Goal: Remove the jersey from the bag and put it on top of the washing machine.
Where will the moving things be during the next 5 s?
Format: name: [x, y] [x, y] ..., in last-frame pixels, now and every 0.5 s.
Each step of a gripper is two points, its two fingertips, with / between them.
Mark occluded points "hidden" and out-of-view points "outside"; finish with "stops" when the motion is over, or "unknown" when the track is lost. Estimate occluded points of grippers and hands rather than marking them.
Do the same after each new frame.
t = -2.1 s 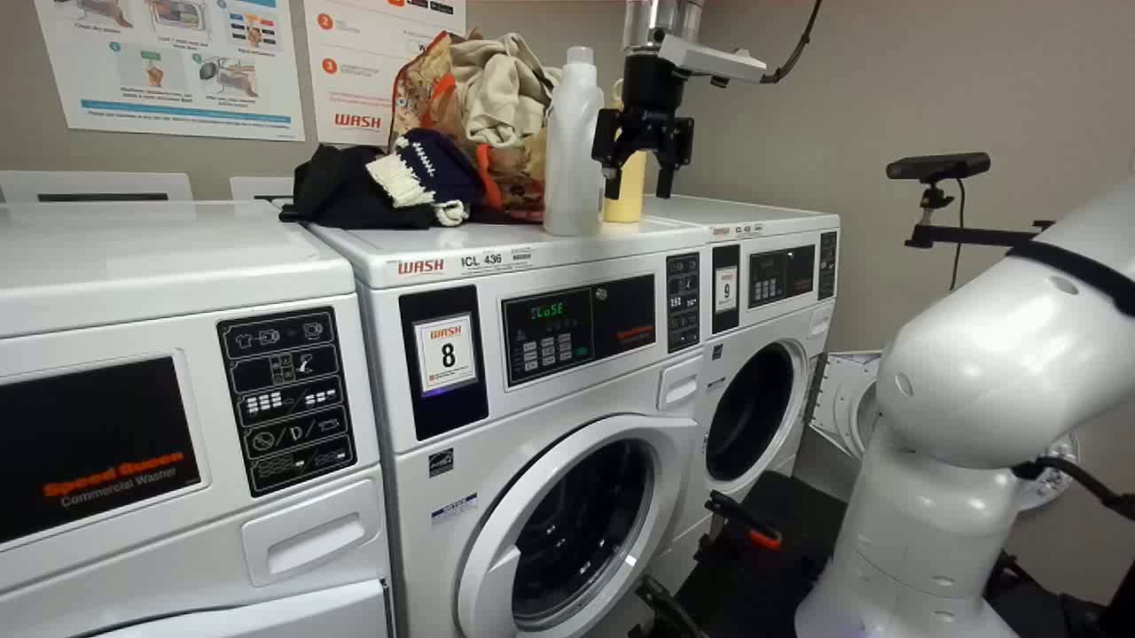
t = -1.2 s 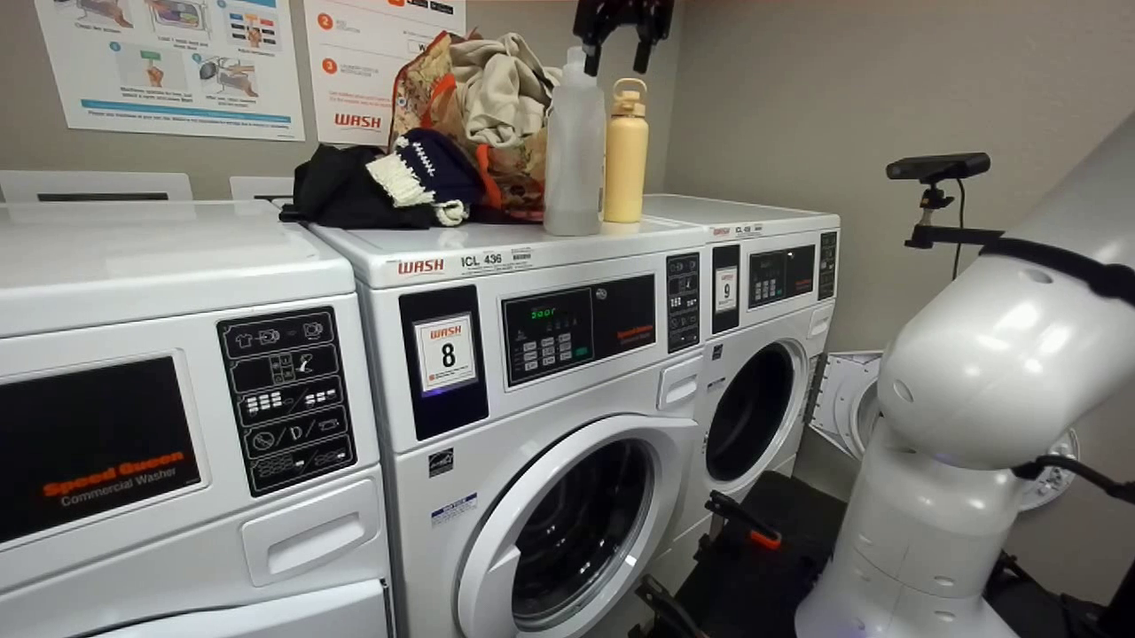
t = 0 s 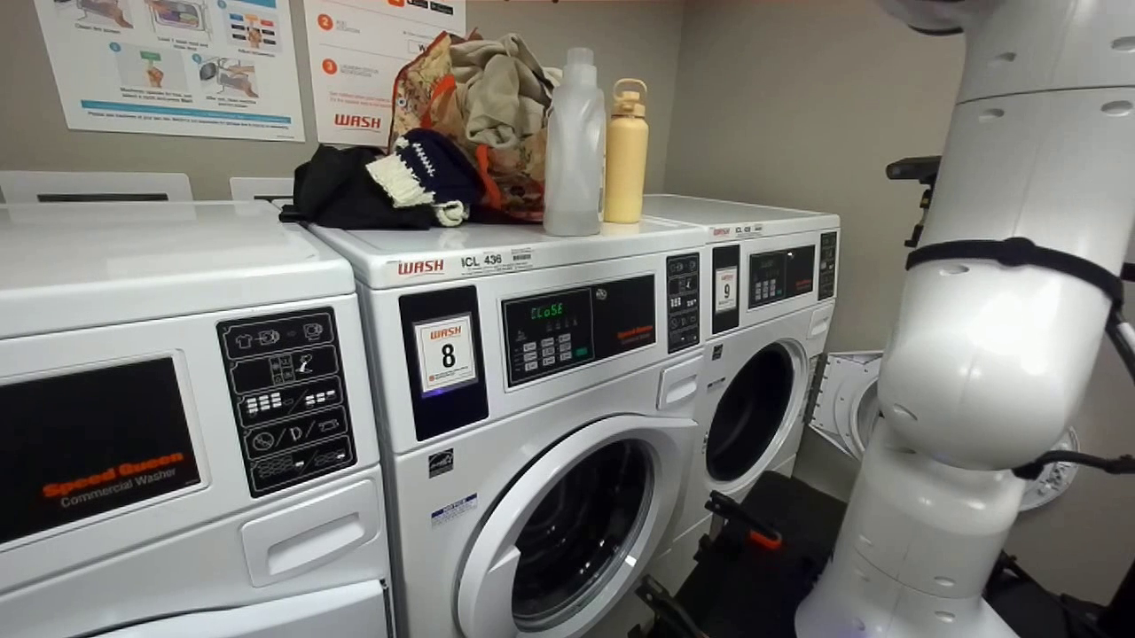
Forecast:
beige jersey: [498, 106] [498, 106] [499, 110] [500, 114] [500, 121] [500, 108] [499, 96] [497, 83] [480, 56] [442, 53] [352, 102]
gripper: outside [520, 43]/[478, 45] [518, 69]/[478, 73] [516, 86]/[477, 92] [511, 110]/[479, 116] [507, 114]/[496, 116] [503, 88]/[497, 89] [489, 14]/[482, 14] outside outside outside

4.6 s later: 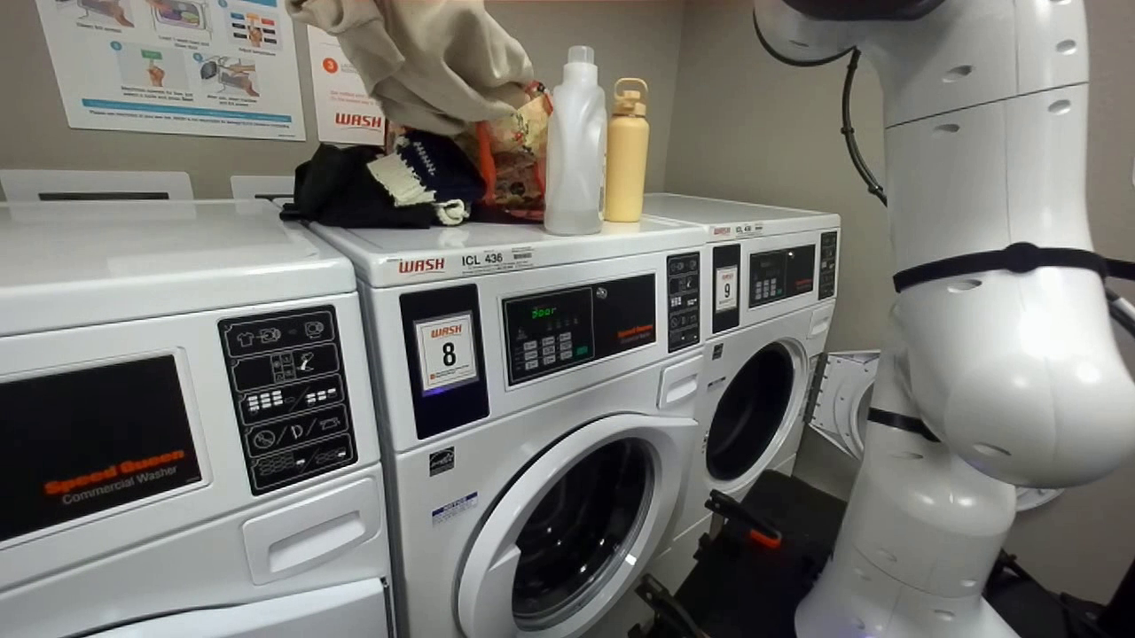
beige jersey: [429, 57] [333, 113] [296, 127] [259, 144] [220, 163] [212, 174] [197, 184] [195, 175] [195, 166] [203, 167] [239, 186]
gripper: outside outside [162, 1]/outside [64, 5]/[56, 1] outside outside outside outside outside [120, 3]/outside [266, 21]/[219, 21]

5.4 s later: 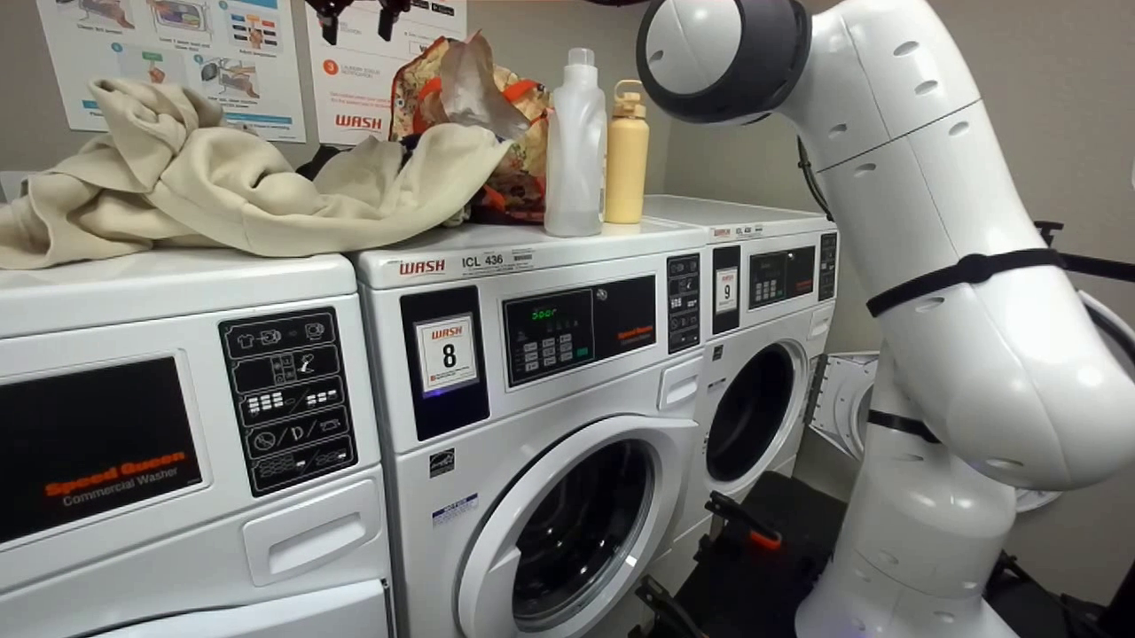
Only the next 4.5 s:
gripper: [380, 34]/[331, 38] [448, 79]/[401, 80] [470, 108]/[421, 107] [473, 129]/[437, 129] [460, 139]/[453, 140] [442, 109]/[440, 109] [372, 80]/[370, 79] [340, 139]/[336, 138] [375, 145]/[339, 140] [429, 68]/[378, 55]

